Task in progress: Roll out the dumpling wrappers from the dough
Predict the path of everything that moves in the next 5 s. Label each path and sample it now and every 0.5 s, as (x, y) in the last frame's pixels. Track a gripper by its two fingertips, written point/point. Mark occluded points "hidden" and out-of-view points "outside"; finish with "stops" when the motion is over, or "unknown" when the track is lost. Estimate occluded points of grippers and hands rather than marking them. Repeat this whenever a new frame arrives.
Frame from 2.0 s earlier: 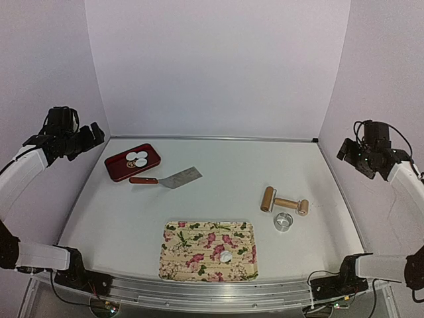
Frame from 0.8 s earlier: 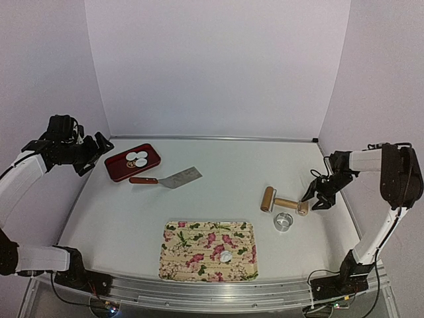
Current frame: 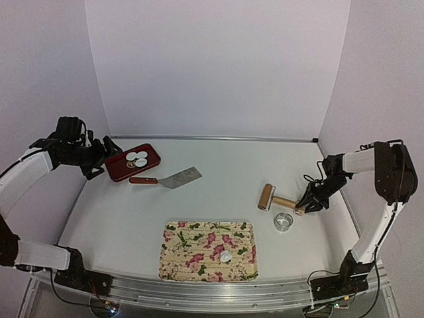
wooden double-ended roller: (281, 201) (272, 195) (271, 186) (236, 172) (234, 170) (233, 173) (224, 193) (214, 215) (213, 228) (211, 224) (212, 222)
left gripper: (123, 151)/(104, 171) (142, 138)/(126, 157) (171, 136)/(160, 148) (203, 147)/(211, 159) (218, 161)/(227, 171) (232, 174)/(238, 181) (222, 193)/(225, 200) (207, 209)/(210, 214) (203, 210)/(209, 218) (199, 214)/(210, 227) (204, 216)/(215, 228)
right gripper: (295, 207)/(304, 212) (285, 183)/(292, 191) (260, 160)/(268, 171) (226, 143)/(237, 156) (220, 141)/(232, 154) (222, 142)/(234, 156) (234, 170)/(246, 181) (233, 199)/(246, 207) (222, 206)/(234, 212) (218, 202)/(229, 209) (216, 199)/(228, 205)

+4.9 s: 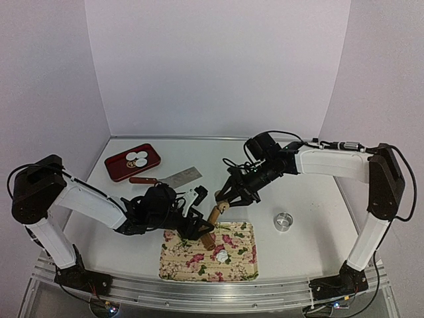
wooden double-ended roller: (212, 222) (213, 222) (211, 221) (210, 217) (212, 215) (223, 197) (237, 203) (241, 223) (233, 238) (227, 238) (225, 241)
white dough piece: (222, 256) (222, 256) (222, 256) (222, 256) (222, 256) (222, 256) (222, 256) (222, 256) (222, 256) (220, 256) (213, 258)
left gripper: (203, 216)/(214, 228) (213, 219)/(220, 226) (212, 221)/(217, 226) (211, 218)/(215, 223) (213, 214)/(217, 219) (188, 170)/(209, 185) (176, 190)/(182, 199) (164, 222)/(168, 229) (164, 233)/(167, 240) stops
right gripper: (216, 199)/(228, 205) (218, 198)/(229, 205) (218, 199)/(229, 206) (213, 203)/(222, 212) (213, 205)/(222, 213) (227, 187)/(235, 194) (241, 191)/(250, 200) (242, 211)/(255, 216) (230, 229)/(244, 229) (224, 231)/(238, 230) (223, 233)/(237, 232)

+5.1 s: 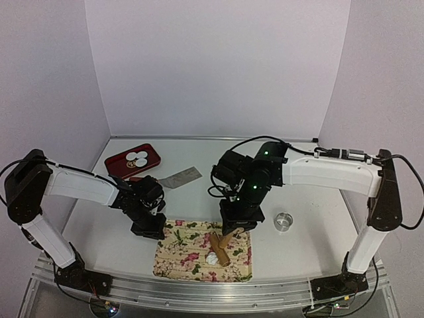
wooden double-ended roller: (225, 241) (227, 225) (225, 239) (227, 240) (226, 239) (223, 238) (221, 239) (221, 240) (221, 241) (222, 241) (224, 241)
left gripper: (164, 233)/(164, 239) (168, 226)/(168, 233) (170, 225)/(170, 231) (171, 224)/(170, 231) stops
right gripper: (223, 234)/(237, 233) (229, 216)/(240, 221) (229, 231)/(239, 236) (232, 231)/(242, 237) (230, 230)/(240, 236) (228, 229)/(238, 235) (226, 231)/(236, 237) (226, 232)/(236, 237) (226, 233)/(236, 238) (227, 234)/(237, 239) (230, 233)/(240, 238)

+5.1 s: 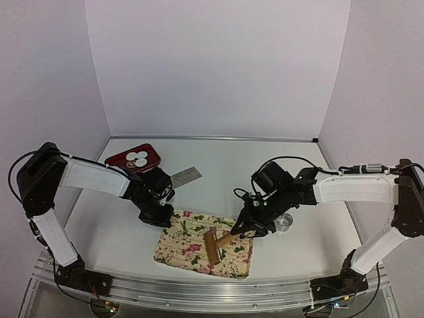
wooden double-ended roller: (225, 240) (226, 237) (227, 236) (228, 235) (234, 234) (239, 234) (223, 231) (221, 236) (220, 238) (218, 238) (214, 239)
floral tray: (205, 244) (202, 241) (199, 239) (197, 237) (194, 236) (193, 236) stops
left gripper: (171, 221)/(170, 227) (166, 219)/(166, 225) (163, 218)/(164, 225) (160, 217)/(161, 224) (158, 216)/(159, 223) (156, 215)/(157, 222) stops
right gripper: (231, 233)/(240, 238) (232, 231)/(242, 236) (233, 230)/(243, 235) (234, 229)/(244, 234) (239, 228)/(248, 233) (242, 228)/(252, 232) (225, 223)/(236, 227) (222, 227)/(233, 231) (222, 229)/(233, 233) (220, 231)/(232, 234) (215, 232)/(227, 235)

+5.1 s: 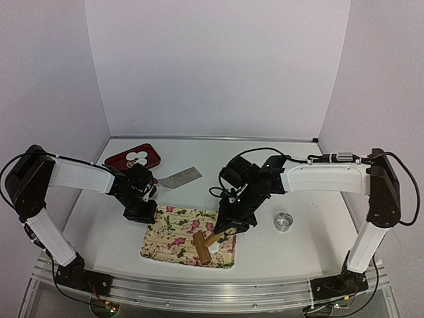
wooden double-ended roller: (213, 239) (207, 235) (220, 233) (221, 233) (221, 233) (221, 234) (221, 234) (219, 235) (217, 236) (214, 237) (208, 233)
right gripper: (214, 233)/(226, 235) (206, 228)/(217, 229) (218, 226)/(229, 227) (220, 225)/(231, 226) (220, 226)/(232, 227) (221, 226)/(232, 228) (221, 227)/(233, 229) (219, 228)/(231, 230) (218, 229)/(230, 231) (215, 229)/(226, 231) (206, 225)/(219, 227)

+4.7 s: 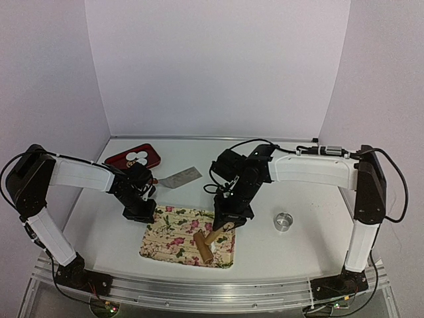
wooden double-ended roller: (213, 237) (205, 231) (202, 228) (207, 231) (212, 234) (216, 234) (218, 234) (222, 233) (227, 231) (217, 229) (198, 230)
white dough piece: (209, 246) (210, 244) (210, 242) (210, 242) (210, 242) (212, 242) (213, 242) (215, 242) (219, 240) (213, 237) (215, 237)
right gripper: (213, 229)/(225, 232) (202, 223)/(215, 224) (198, 221)/(211, 221) (205, 224)/(218, 224) (211, 227)/(223, 227) (215, 227)/(226, 228) (219, 226)/(231, 229) (225, 225)/(236, 228) (231, 223)/(241, 227) (219, 221)/(230, 225) (199, 222)/(210, 224)

